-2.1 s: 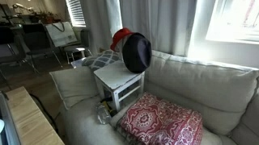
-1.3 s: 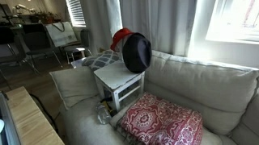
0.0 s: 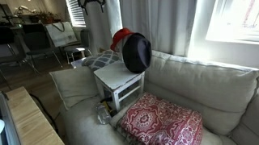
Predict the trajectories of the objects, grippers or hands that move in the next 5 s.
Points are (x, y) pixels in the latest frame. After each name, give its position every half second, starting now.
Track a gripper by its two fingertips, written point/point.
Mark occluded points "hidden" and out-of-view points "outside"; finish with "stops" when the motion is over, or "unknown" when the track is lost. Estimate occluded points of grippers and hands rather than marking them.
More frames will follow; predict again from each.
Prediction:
red hat: (123, 40) (123, 40) (123, 40) (123, 40) (123, 40) (122, 40) (122, 39) (121, 33) (115, 23) (107, 30) (99, 37)
gripper: (103, 13)/(89, 15) (106, 15)/(93, 19) (111, 22)/(100, 27) (115, 27)/(107, 32) (119, 29)/(111, 34) (119, 35)/(114, 37) (117, 36)/(116, 36) (117, 28)/(116, 28) (108, 17)/(108, 18) (97, 26)/(97, 26) (93, 31)/(93, 31)

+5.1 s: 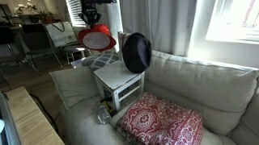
red hat: (97, 38) (98, 44) (102, 52) (106, 55) (107, 58) (110, 63) (114, 69) stops
gripper: (93, 31)/(93, 31) (95, 36)/(94, 36) (98, 46)/(98, 46) (103, 49)/(102, 49) (102, 52)/(101, 53) (103, 58)/(102, 58) (107, 61)/(105, 62) (107, 55)/(99, 60) (102, 50)/(91, 57) (102, 34)/(91, 40) (104, 31)/(92, 37)

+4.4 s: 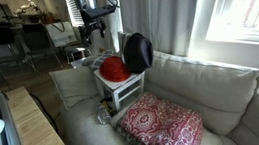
black fedora hat: (138, 53) (138, 53) (138, 53) (138, 53) (139, 53) (141, 53) (146, 52) (151, 51) (138, 52) (121, 52) (114, 52)
gripper: (102, 37)/(91, 43) (103, 32)/(91, 37) (123, 33)/(110, 38) (141, 38)/(127, 43) (146, 45)/(136, 48) (145, 47)/(143, 48) (149, 42)/(148, 43) (158, 34)/(157, 35) (137, 35)/(136, 36) (119, 37)/(118, 38) (114, 37)/(112, 38)

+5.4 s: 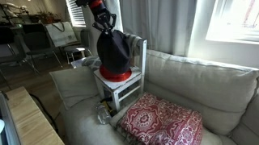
black fedora hat: (114, 52) (110, 55) (109, 57) (110, 60) (112, 64) (114, 66) stops
gripper: (114, 37)/(112, 38) (109, 40)/(107, 41) (104, 44)/(103, 45) (104, 47)/(103, 48) (105, 52)/(104, 53) (105, 54)/(102, 56) (106, 51)/(97, 55) (109, 45)/(97, 49) (105, 48)/(94, 52) (102, 54)/(91, 57) (103, 59)/(92, 61)

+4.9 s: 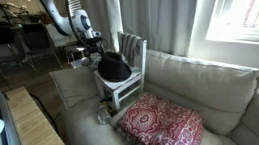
black fedora hat: (114, 67) (114, 67) (113, 68) (113, 68) (112, 68) (113, 65) (114, 63) (111, 63) (108, 65) (113, 67) (124, 70)
gripper: (102, 59)/(92, 61) (103, 59)/(93, 61) (103, 61)/(93, 64) (102, 64)/(94, 66) (100, 66)/(98, 66) (100, 64)/(100, 64) (100, 57)/(100, 57) (96, 55)/(95, 55) (93, 54)/(93, 54) (99, 53)/(99, 53) (117, 53)/(116, 53)

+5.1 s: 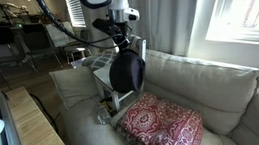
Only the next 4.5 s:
red hat: hidden hidden hidden hidden hidden hidden (152, 94) (156, 100) (160, 100) (163, 97)
black fedora hat: (127, 71) (128, 71) (135, 79) (143, 83) (145, 85) (148, 94) (152, 98) (157, 103) (161, 104) (163, 100)
gripper: (122, 53)/(122, 53) (123, 53)/(122, 53) (130, 60)/(130, 60) (143, 64)/(142, 64) (148, 64)/(148, 63) (151, 79)/(151, 78) (160, 85)/(160, 84) (169, 95)/(168, 94) (178, 107)/(172, 103) (199, 98)/(180, 96)

